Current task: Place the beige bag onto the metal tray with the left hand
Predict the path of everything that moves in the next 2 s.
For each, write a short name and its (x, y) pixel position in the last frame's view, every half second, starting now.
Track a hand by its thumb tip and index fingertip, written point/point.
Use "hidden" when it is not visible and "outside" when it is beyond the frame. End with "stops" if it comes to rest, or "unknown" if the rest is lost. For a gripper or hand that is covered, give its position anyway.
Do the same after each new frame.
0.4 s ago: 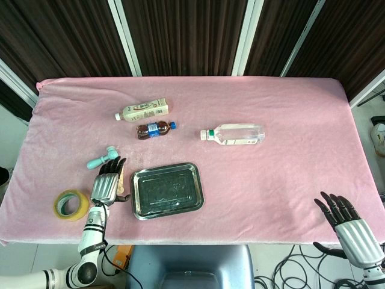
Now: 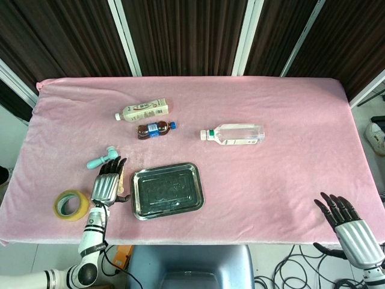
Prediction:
beige bag: (115, 178) (115, 178) (116, 181) (133, 182) (155, 188)
left robot hand: (129, 196)/(126, 158) (125, 192)/(121, 155) (122, 186)/(122, 170) (140, 185)/(141, 168) (155, 190)/(156, 160)

